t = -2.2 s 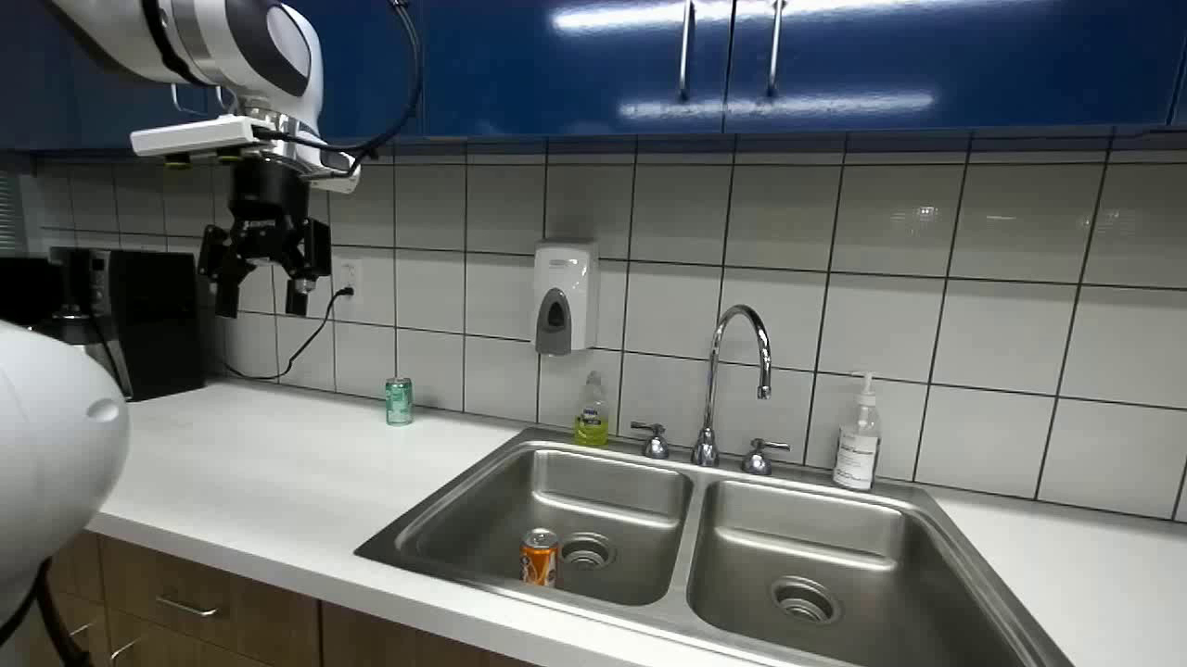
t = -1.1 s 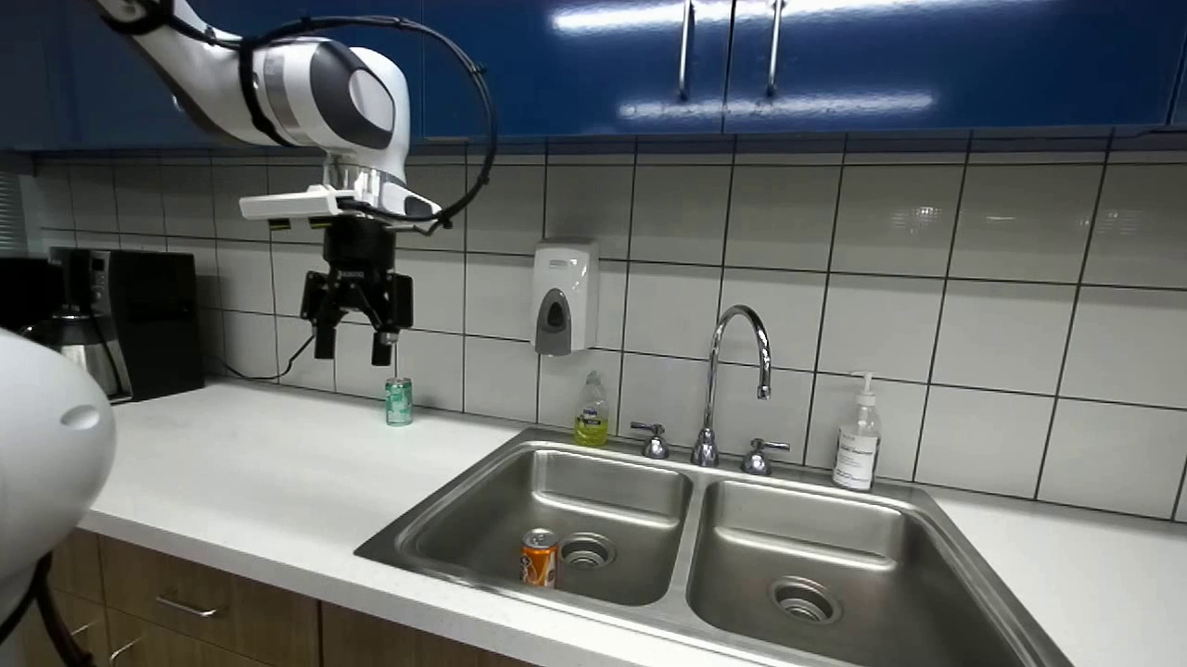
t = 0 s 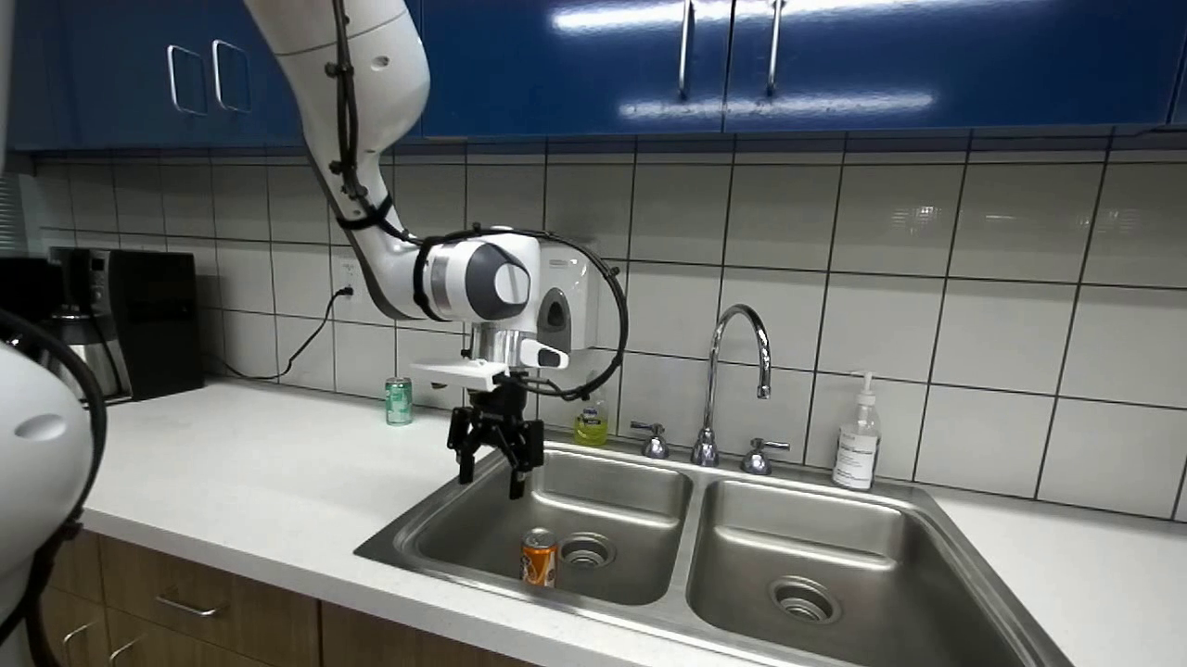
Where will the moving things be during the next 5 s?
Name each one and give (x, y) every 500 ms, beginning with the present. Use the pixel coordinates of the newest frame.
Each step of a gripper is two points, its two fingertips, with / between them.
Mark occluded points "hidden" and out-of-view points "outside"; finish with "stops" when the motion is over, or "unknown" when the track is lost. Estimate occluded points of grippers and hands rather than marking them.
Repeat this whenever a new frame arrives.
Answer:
orange soda can: (540, 561) (540, 561) (540, 561) (540, 561) (540, 561) (540, 561) (540, 561) (539, 561) (537, 558) (517, 530) (488, 490)
gripper: (516, 498)/(466, 485) (548, 525)/(499, 512) (569, 541)/(520, 529) (568, 551)/(519, 539) (559, 561)/(511, 547) (560, 567)/(513, 552) (560, 566)/(514, 550) (554, 570)/(520, 558) (552, 569)/(521, 558) (542, 535)/(511, 526) (506, 488)/(473, 481)

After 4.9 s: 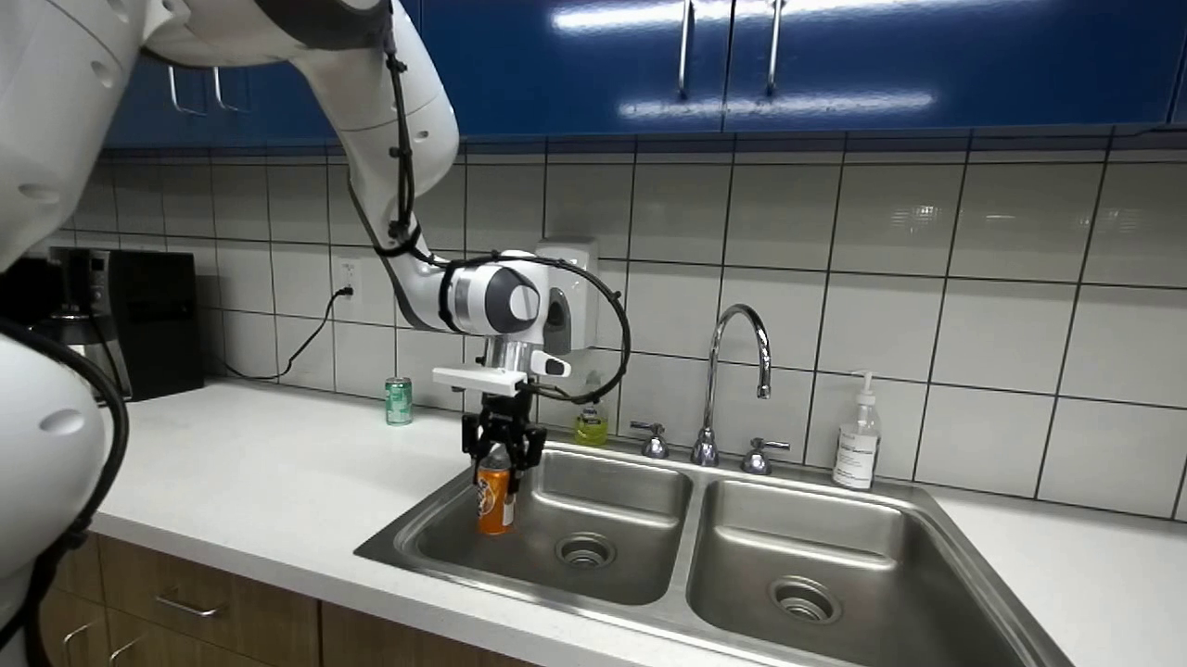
orange soda can: (495, 497) (441, 453) (378, 432) (356, 442) (359, 450) (364, 458) stops
gripper: (512, 493)/(480, 486) (461, 447)/(426, 442) (399, 425)/(360, 423) (374, 432)/(335, 433) (382, 446)/(344, 447) (385, 451)/(348, 452) (385, 456)/(349, 456) (391, 454)/(345, 454) (394, 426)/(340, 427) (383, 401)/(328, 402) (373, 392)/(318, 392)

